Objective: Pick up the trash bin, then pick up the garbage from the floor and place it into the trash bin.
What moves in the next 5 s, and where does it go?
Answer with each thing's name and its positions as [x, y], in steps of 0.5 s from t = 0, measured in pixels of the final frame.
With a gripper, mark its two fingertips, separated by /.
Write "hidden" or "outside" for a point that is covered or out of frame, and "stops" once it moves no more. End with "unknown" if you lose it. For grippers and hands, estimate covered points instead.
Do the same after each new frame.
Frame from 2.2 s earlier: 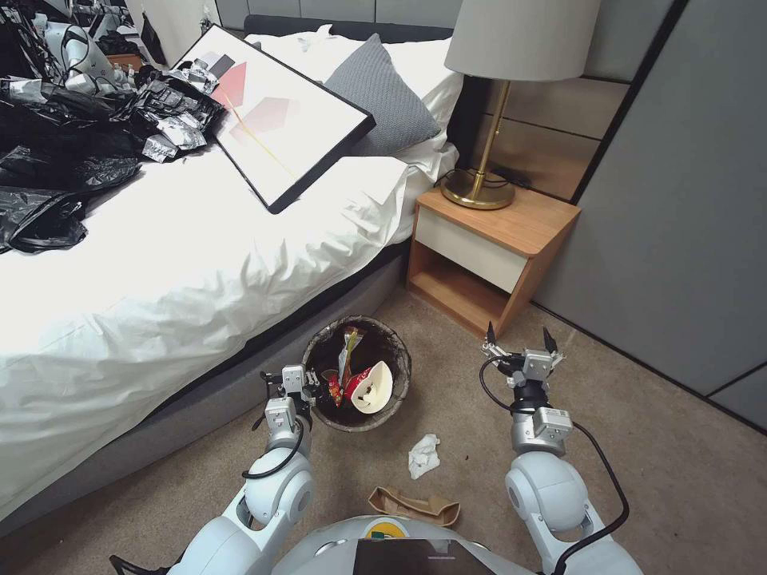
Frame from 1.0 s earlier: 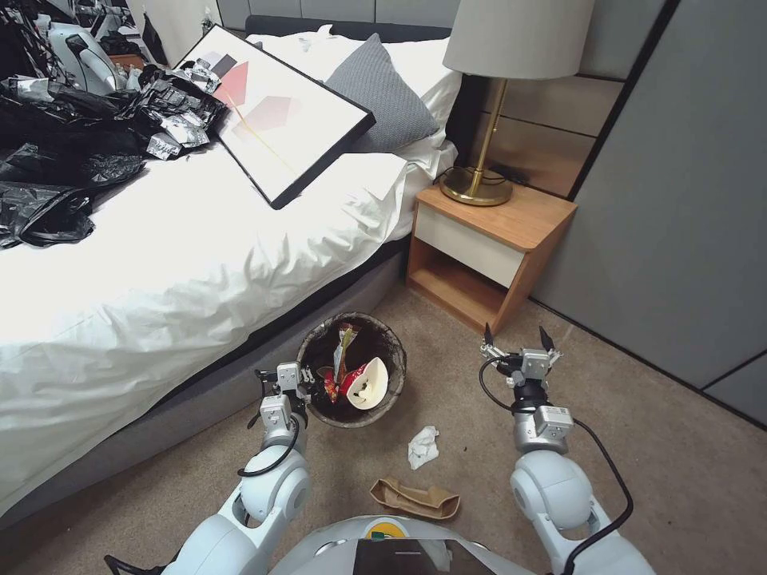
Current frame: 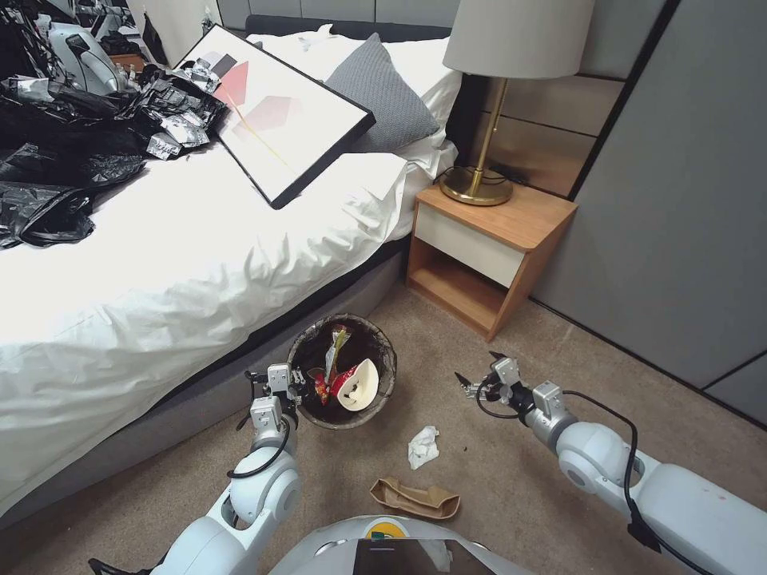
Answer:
robot's right gripper: [514, 327]/[471, 335] [484, 353]/[452, 375] [442, 380]/[418, 410] [434, 392]/[411, 423] [427, 403]/[405, 436] [431, 417]/[408, 448] [435, 423]/[411, 452] [433, 430]/[410, 458] [438, 430]/[414, 457] [428, 432]/[411, 451] [418, 438]/[414, 442]

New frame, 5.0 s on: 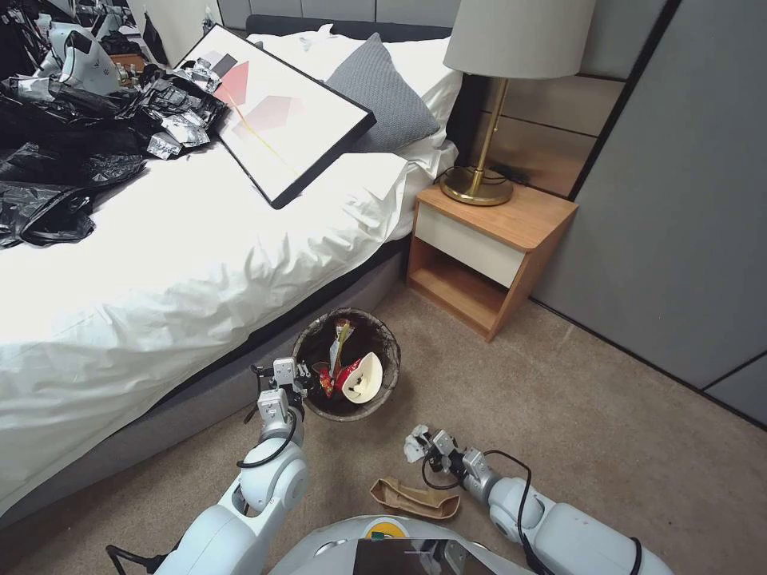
crumpled white tissue: [418, 444] [425, 416] [439, 367] [457, 303] [409, 313] [362, 322] [358, 337] [355, 352] [363, 365] [370, 376] [369, 379]
robot's right gripper: [418, 438]/[414, 442] [416, 427]/[416, 427] [440, 343]/[440, 343] [462, 289]/[461, 289] [416, 265]/[416, 265] [364, 312]/[363, 313] [352, 338]/[352, 338] [358, 343]/[351, 349] [368, 334]/[342, 358] [376, 328]/[340, 359] [391, 308]/[352, 335]

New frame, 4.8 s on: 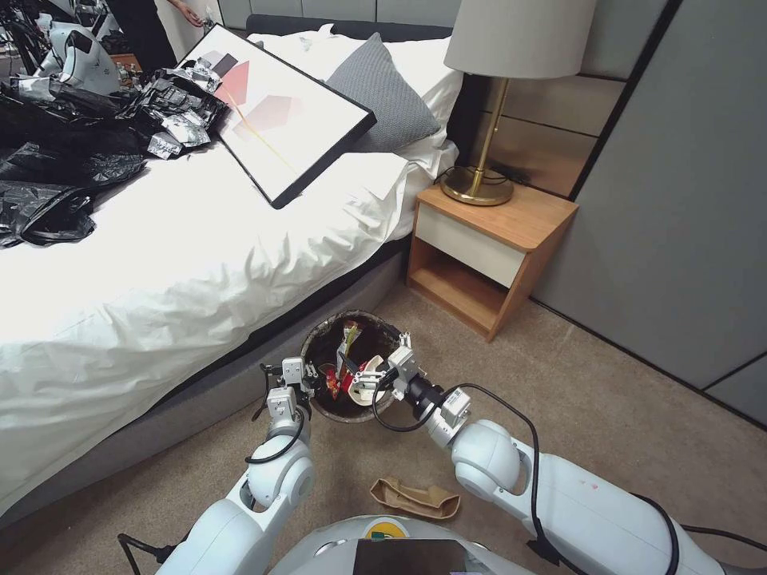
brown paper container: [415, 500] [415, 500] [415, 500] [419, 500] [427, 503] [433, 501] [437, 496] [440, 491] [436, 458] [429, 418] [427, 402]
yellow snack wrapper: hidden hidden hidden hidden [268, 568] [269, 565] [271, 560] [273, 554] [278, 514] [284, 465] [286, 446]
robot's right gripper: [378, 322]/[341, 353] [467, 272]/[421, 284] [545, 303]/[494, 304] [530, 322]/[481, 319] [524, 319]/[476, 316] [522, 317]/[474, 314] [520, 315]/[473, 311] [519, 317]/[472, 312] [519, 317]/[472, 313] [523, 312]/[475, 309] [514, 307]/[469, 311]

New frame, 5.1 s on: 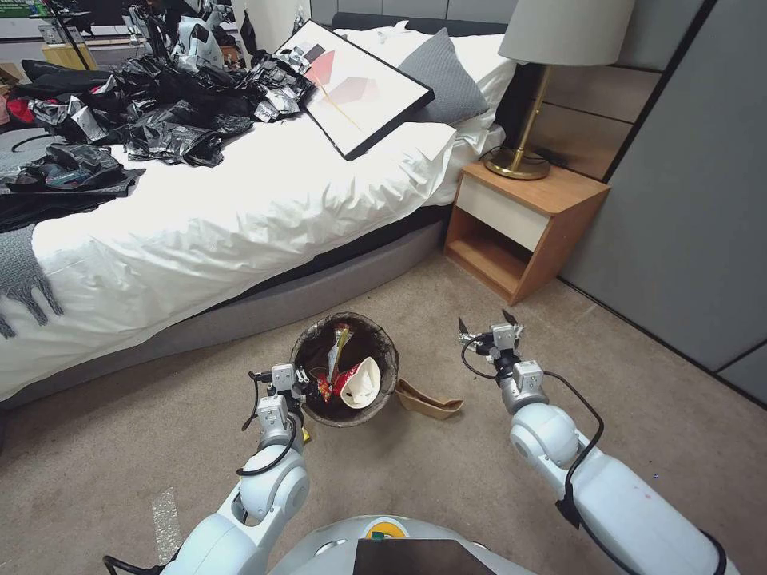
round trash bin with black liner: [345, 369] [338, 366] [332, 363] [328, 359] [330, 357] [330, 356] [332, 356] [336, 359] [341, 363] [346, 368] [348, 371]
crumpled white tissue: [362, 383] [355, 379] [349, 376] [346, 373] [348, 370] [348, 369] [350, 369] [353, 372] [357, 377] [361, 382] [364, 385]
brown paper container: [427, 402] [427, 402] [427, 402] [427, 402] [427, 402] [424, 399] [423, 391] [427, 356] [433, 306] [439, 255] [401, 257]
robot's left gripper: [299, 355]/[300, 355] [292, 353]/[292, 353] [286, 351]/[287, 350] [283, 348]/[284, 348] [285, 346]/[286, 346] [284, 345]/[285, 345] [286, 344]/[287, 344] [289, 347]/[290, 347] [291, 350]/[292, 349] [296, 351]/[297, 351] [303, 353]/[304, 353]
robot's right gripper: [503, 309]/[461, 316] [475, 316]/[442, 332] [442, 337]/[417, 360] [426, 363]/[406, 391] [433, 380]/[413, 407] [429, 383]/[413, 405] [420, 381]/[415, 388] [424, 364]/[424, 365] [434, 335]/[434, 335] [461, 307]/[460, 307] [429, 236]/[429, 236]

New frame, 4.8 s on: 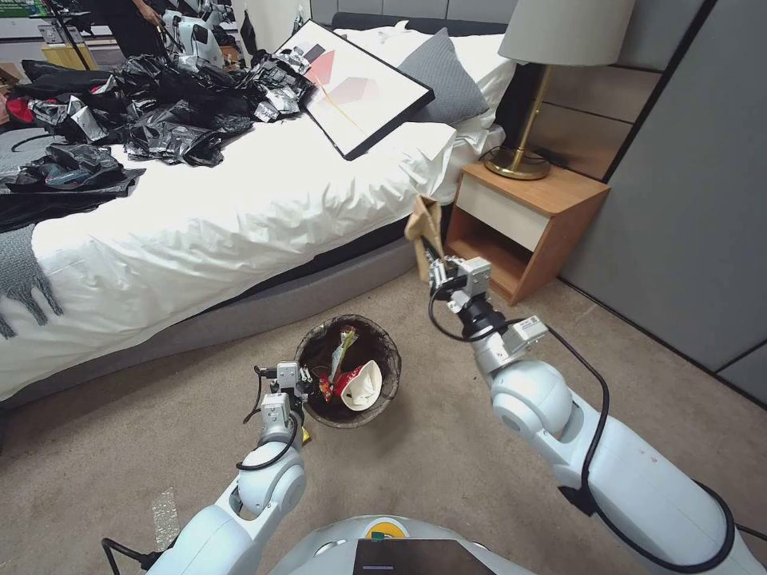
brown paper container: [425, 238] [364, 285] [341, 329] [342, 342] [346, 379] [339, 392] [331, 393] stops
yellow snack wrapper: [286, 446] [286, 446] [286, 446] [286, 446] [286, 446] [286, 446] [286, 446] [288, 444] [300, 440] [318, 434] [336, 428]
robot's right gripper: [473, 241]/[473, 241] [379, 270]/[379, 270] [341, 330]/[341, 330] [333, 340]/[332, 340] [349, 335]/[328, 355] [364, 323]/[327, 357] [493, 272]/[446, 277] [507, 305]/[461, 306] stops

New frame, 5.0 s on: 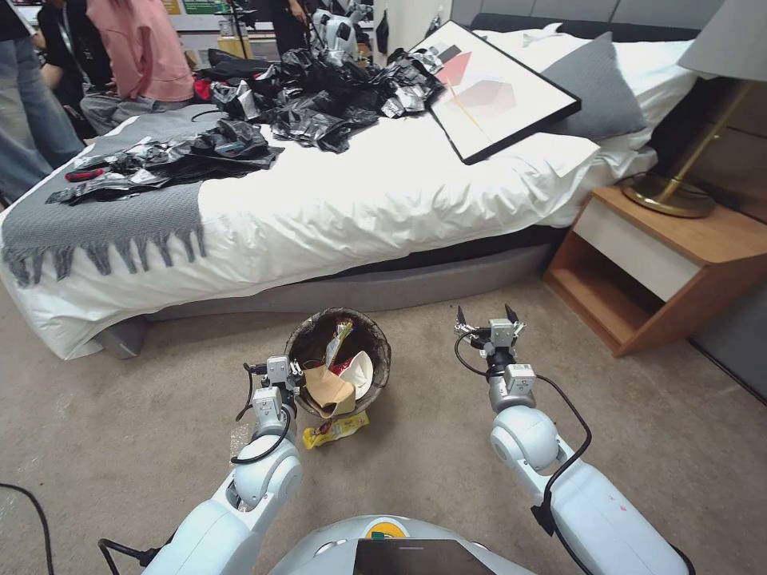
yellow snack wrapper: [336, 428] [358, 422] [386, 422] [413, 425] [424, 428] [424, 428] [424, 428] [424, 428] [423, 430] [423, 438] [419, 443]
robot's right gripper: [505, 303]/[460, 305] [503, 304]/[458, 305] [502, 305]/[457, 306] [502, 303]/[457, 304] [505, 300]/[460, 304] [476, 321]/[441, 336] [432, 360]/[409, 387] [418, 376]/[399, 406] [412, 395]/[395, 427] [411, 415]/[394, 448] [407, 423]/[392, 452]

